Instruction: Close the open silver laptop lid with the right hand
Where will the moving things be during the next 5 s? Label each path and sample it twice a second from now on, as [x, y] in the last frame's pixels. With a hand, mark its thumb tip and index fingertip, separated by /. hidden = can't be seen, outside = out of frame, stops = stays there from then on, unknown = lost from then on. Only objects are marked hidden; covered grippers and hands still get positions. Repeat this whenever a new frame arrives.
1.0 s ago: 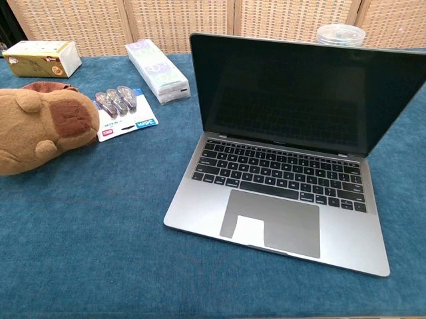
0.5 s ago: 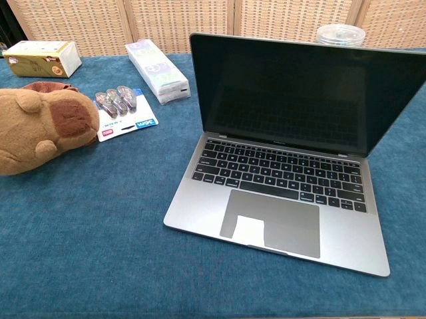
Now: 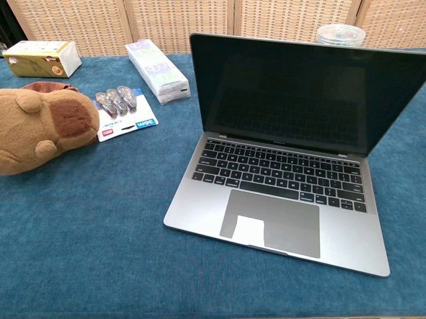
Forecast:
silver laptop: [290, 150] [290, 150] [290, 150] [290, 150] [290, 150] [290, 151] [291, 154] [290, 165] [289, 173] [287, 183] [283, 195]
right black and silver robot hand: outside outside outside outside [420, 115]/[369, 29] [407, 130]/[346, 40] [406, 157]/[345, 56] [421, 195]/[351, 90] [425, 211]/[352, 108] [425, 226]/[354, 127] [425, 248]/[354, 166]

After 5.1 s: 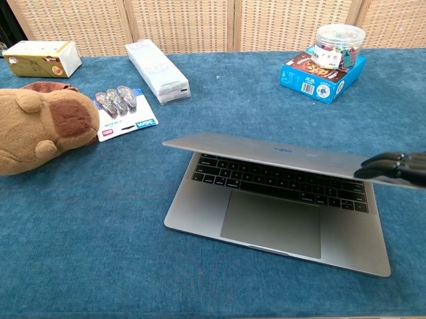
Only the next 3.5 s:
right black and silver robot hand: [425, 253]/[354, 175] [425, 272]/[342, 210] [425, 284]/[338, 232] [417, 292]/[329, 256] [400, 291]/[317, 270] [405, 259]/[329, 226] [425, 183]/[367, 118] outside

